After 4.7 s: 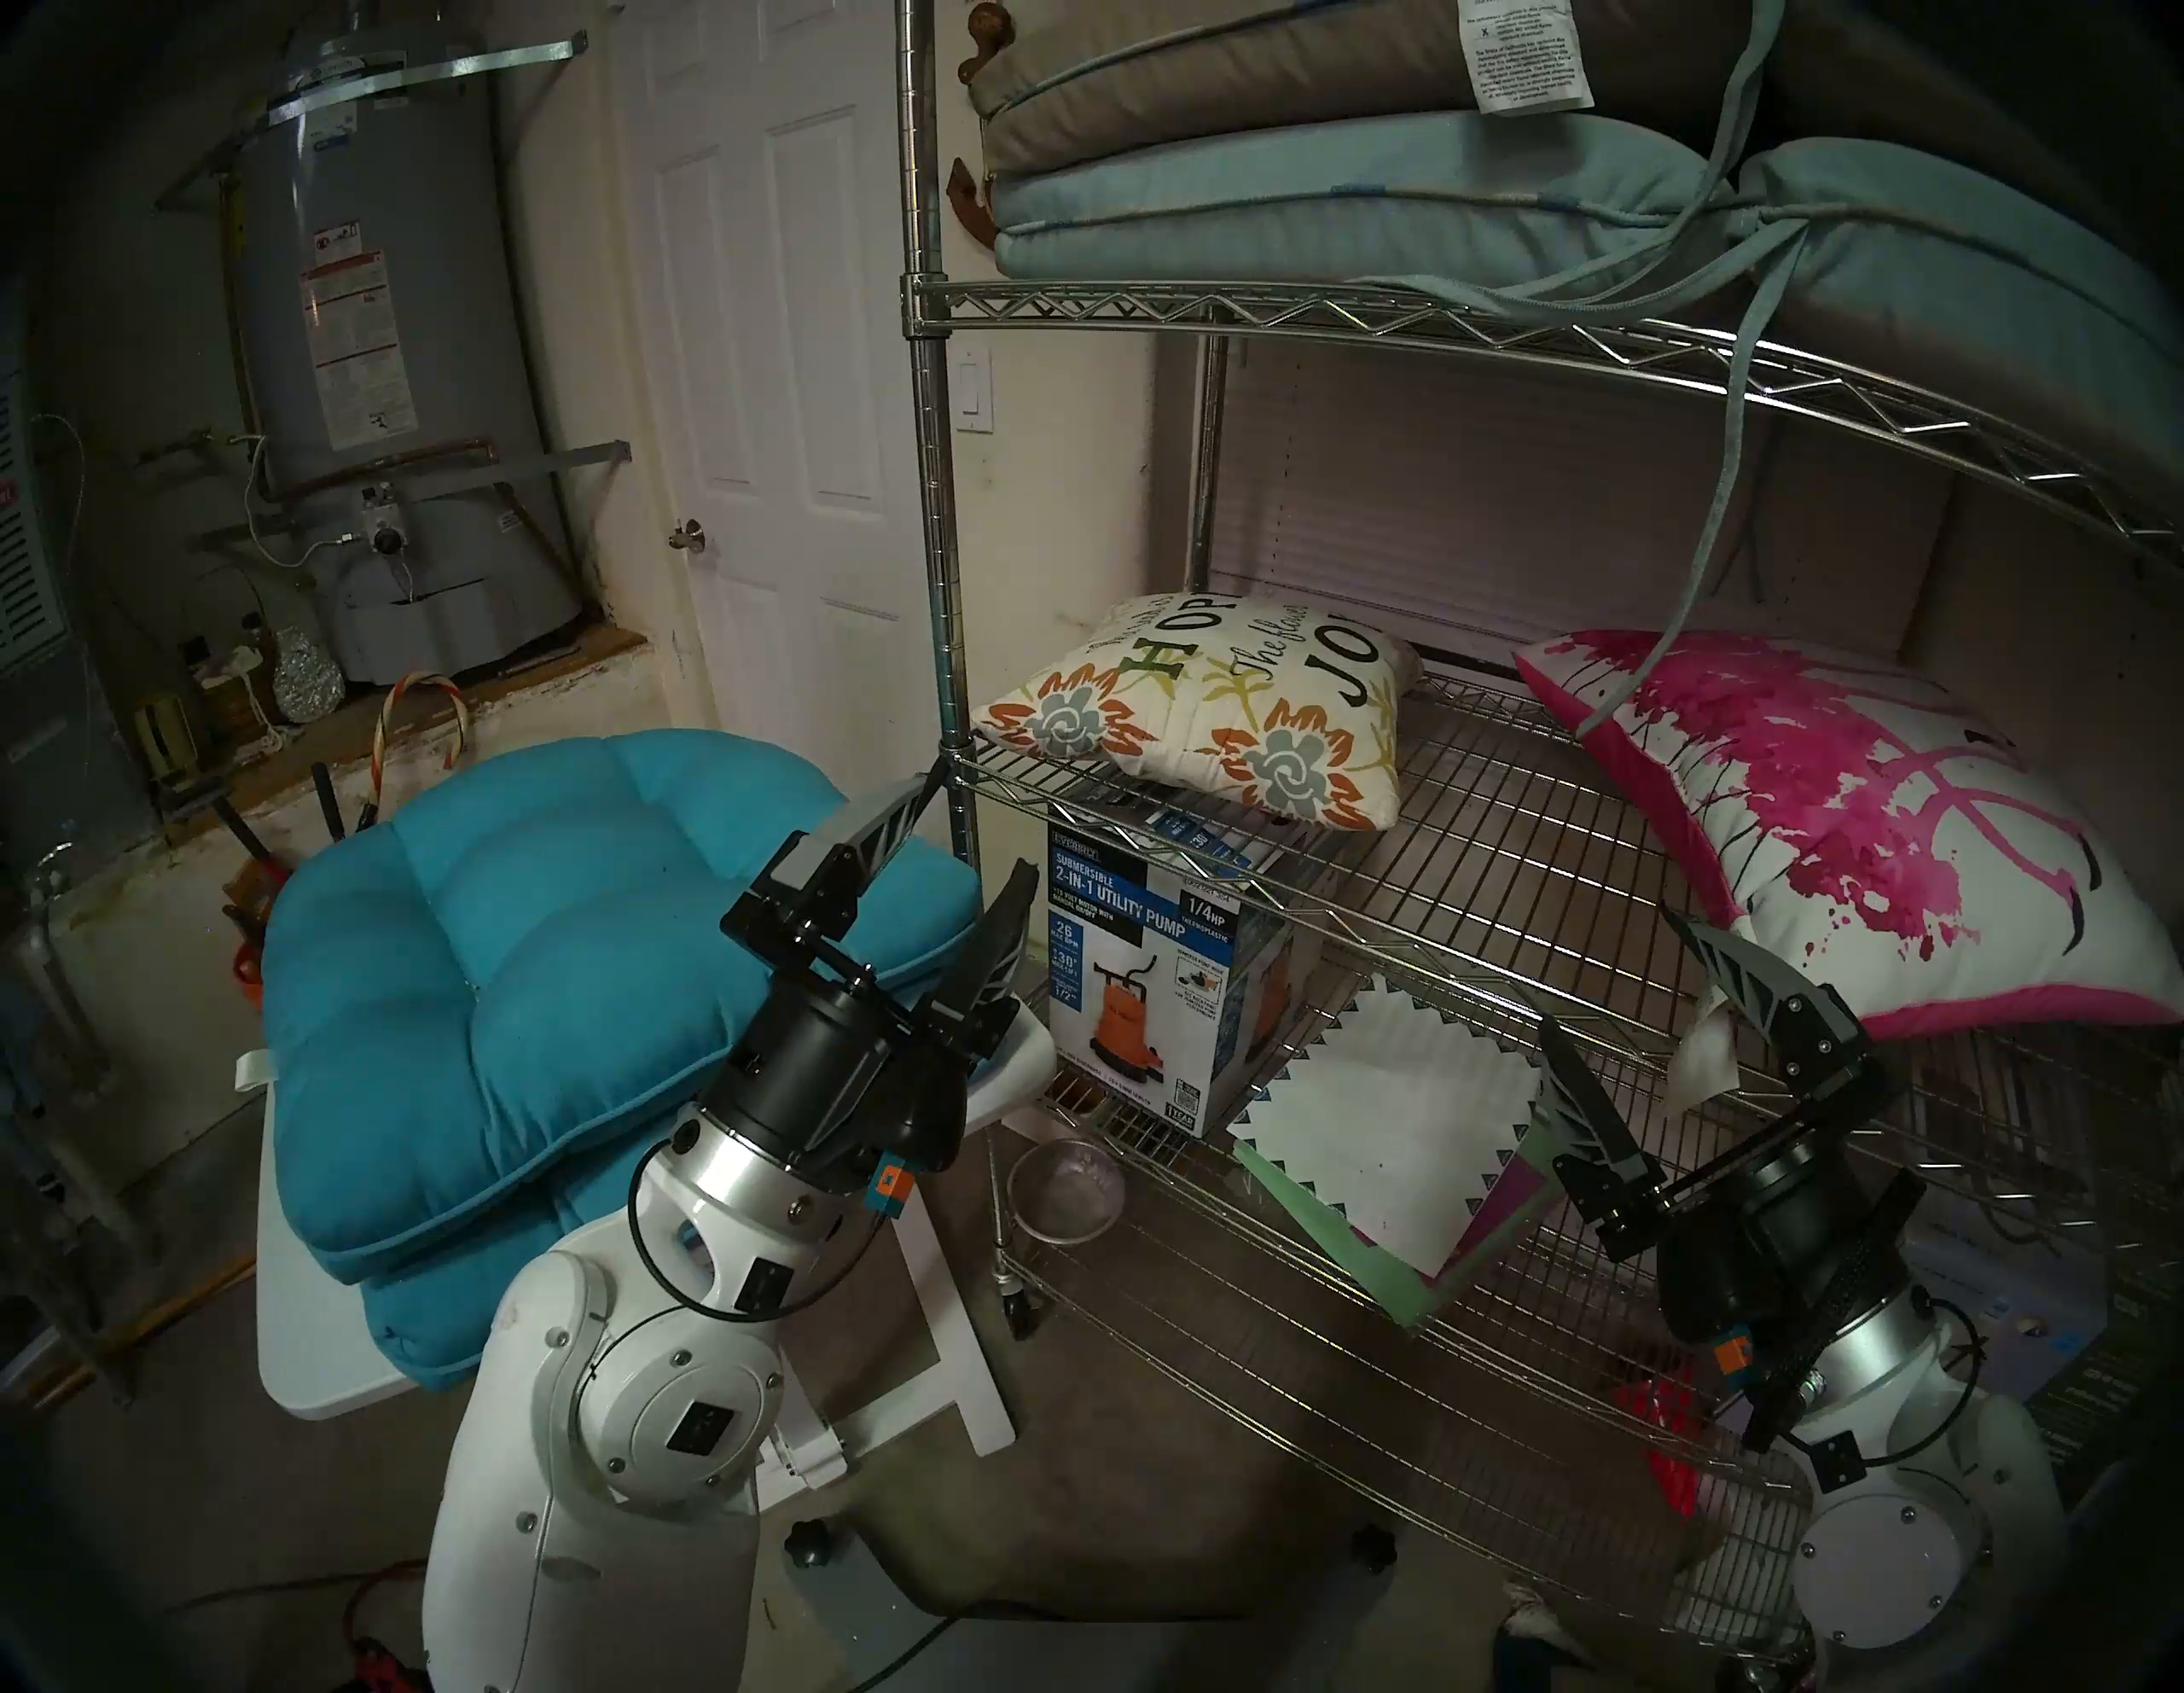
robot's left gripper: (938, 780)/(1024, 875) (922, 803)/(1006, 912) (928, 842)/(1006, 956) stops
robot's right gripper: (1671, 922)/(1550, 1020) (1669, 921)/(1549, 1020) (1514, 946)/(1415, 1046) (1543, 860)/(1474, 959) (1660, 773)/(1607, 878) (1706, 779)/(1649, 887) (1727, 819)/(1667, 924) (1772, 881)/(1712, 983) (1834, 878)/(1771, 982) (1787, 954)/(1783, 960) (1840, 1005)/(1836, 1011)

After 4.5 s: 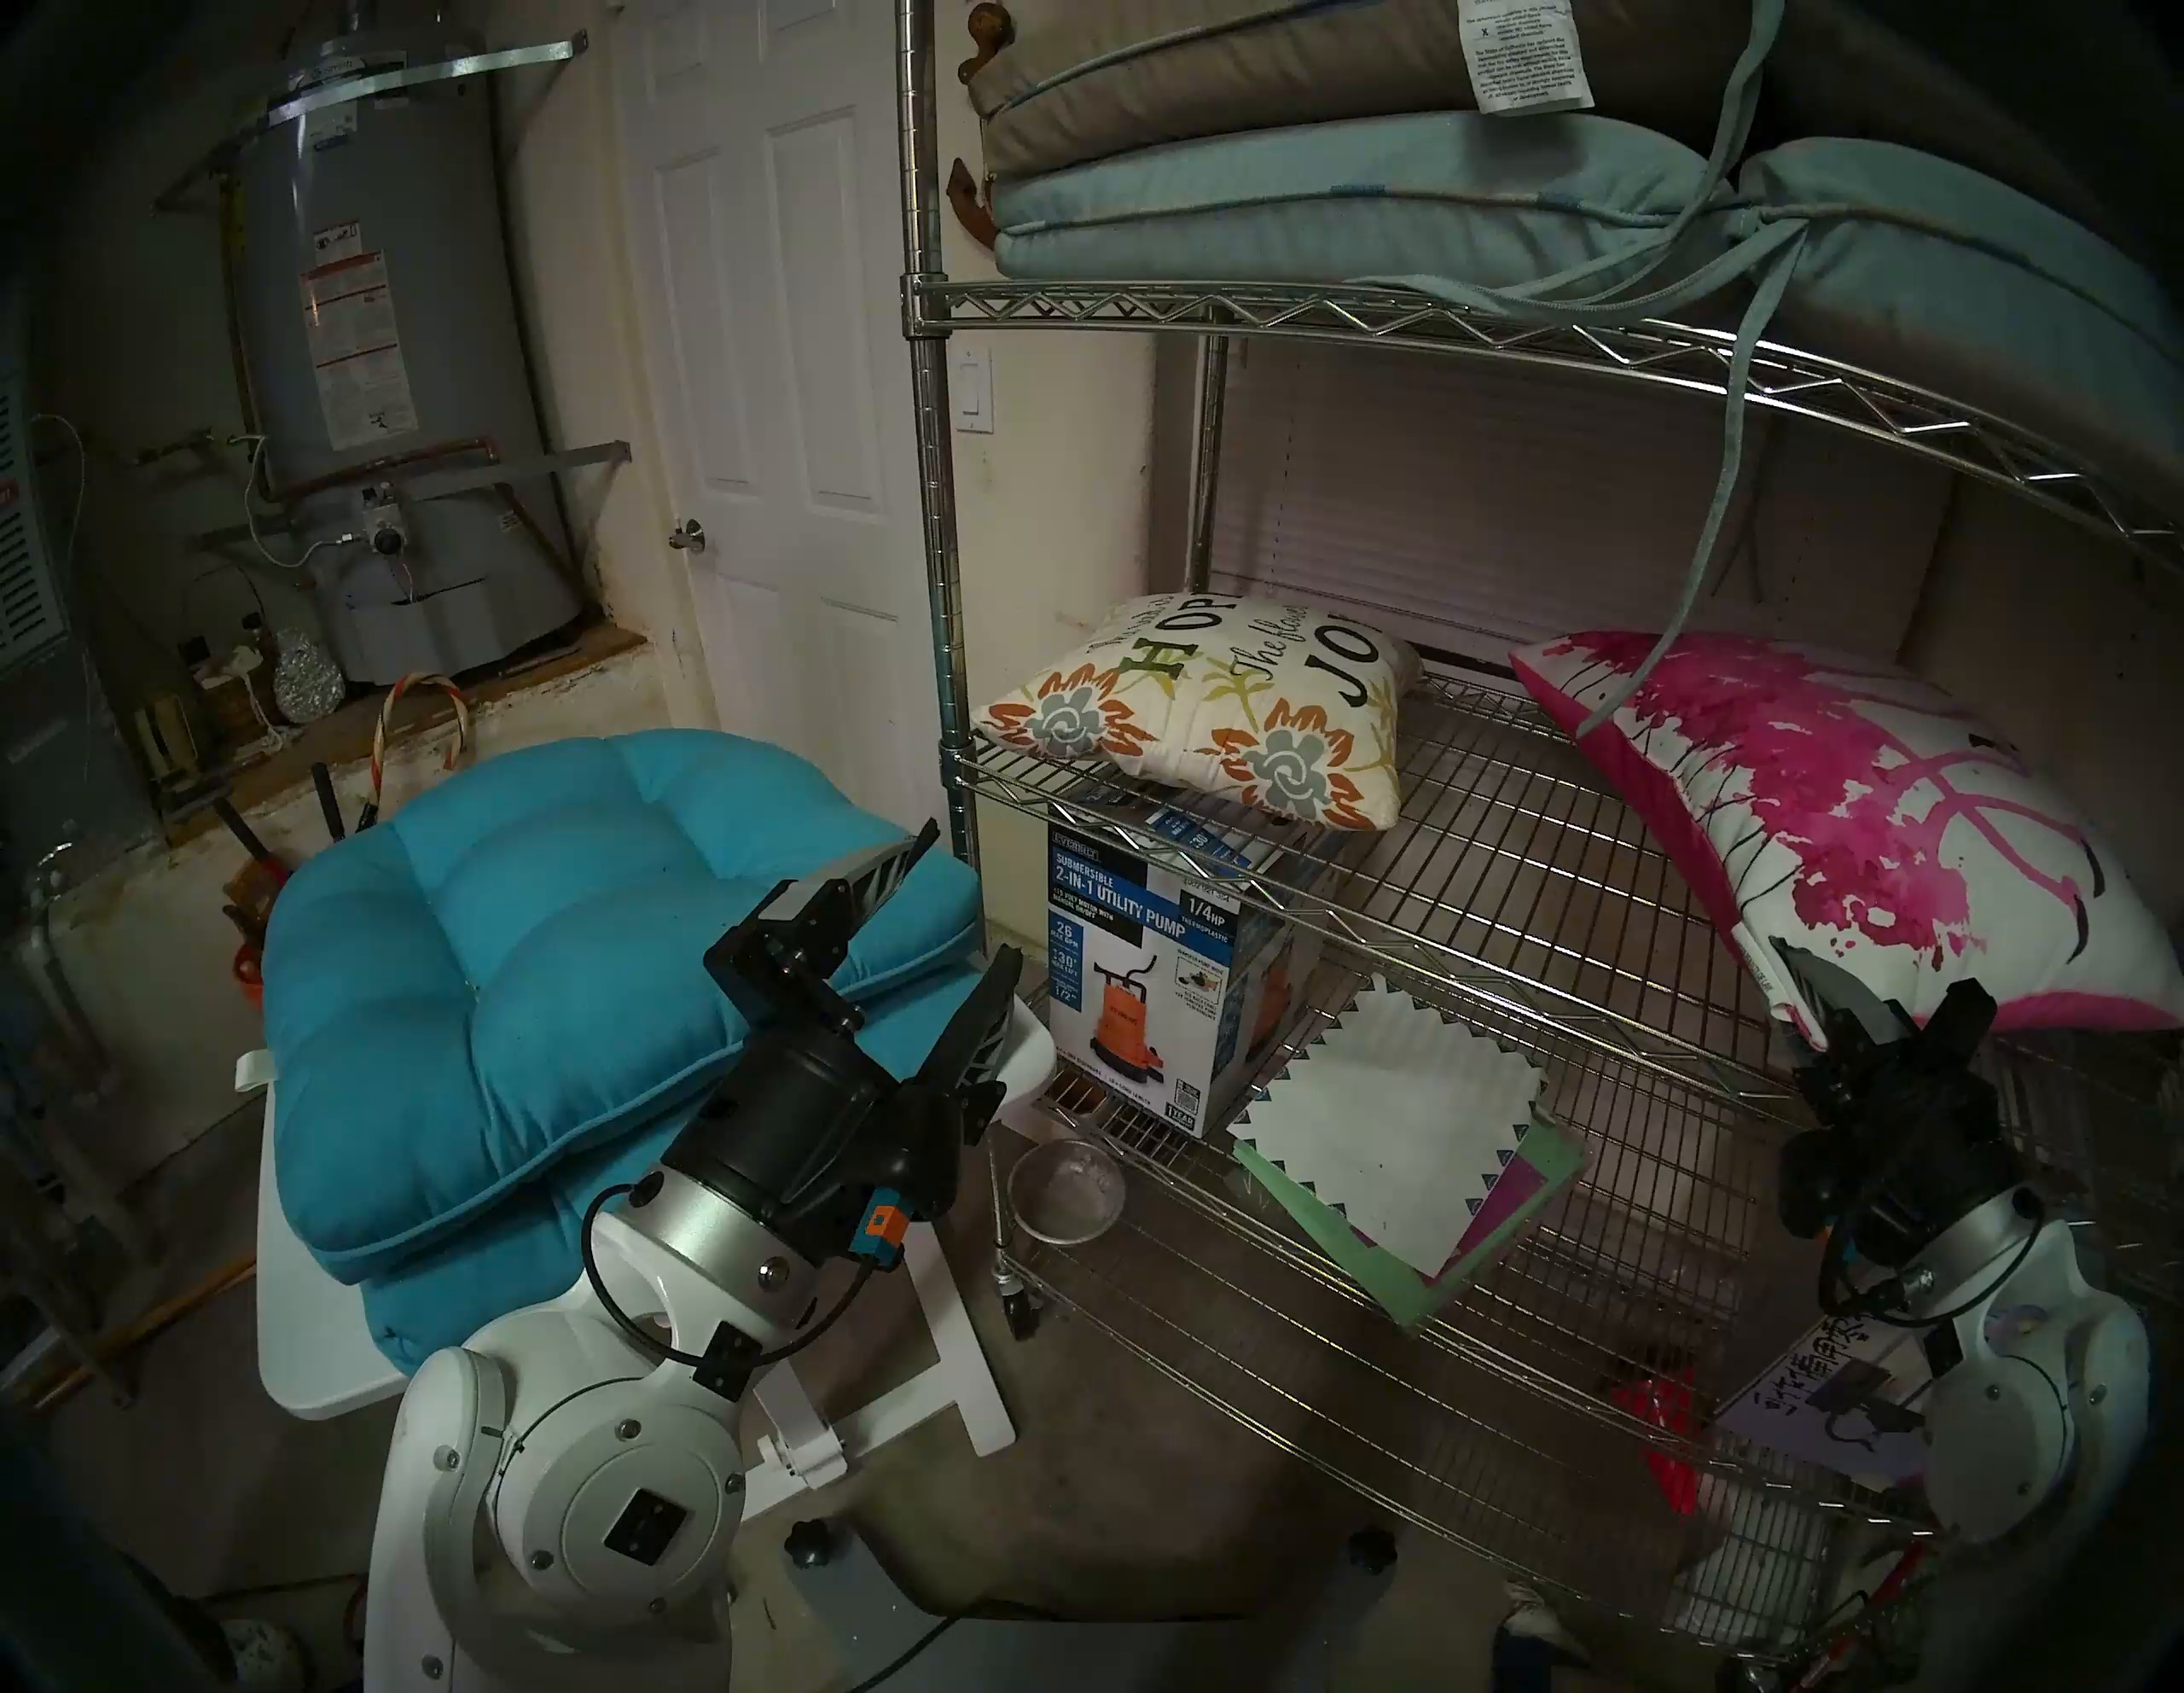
pink and white cushion: (1853, 840) (1853, 860) (1853, 880) (1856, 905) (1867, 946) (1873, 969) stops
robot's left gripper: (927, 845)/(1007, 959) (927, 845)/(1007, 959) (927, 845)/(1007, 959) (927, 845)/(1007, 959) (927, 845)/(1007, 959) (927, 844)/(1007, 959) (927, 844)/(1007, 959) (927, 844)/(1007, 959) (952, 870)/(1017, 987) (1038, 817)/(1070, 939) (1092, 777)/(1115, 899)
robot's right gripper: (1787, 954)/(1783, 960) (1840, 1005)/(1836, 1011) (1877, 1060)/(1873, 1066) (1932, 1142)/(1927, 1148) (1972, 1207)/(1968, 1214) outside outside (1967, 1240)/(1964, 1247) stops

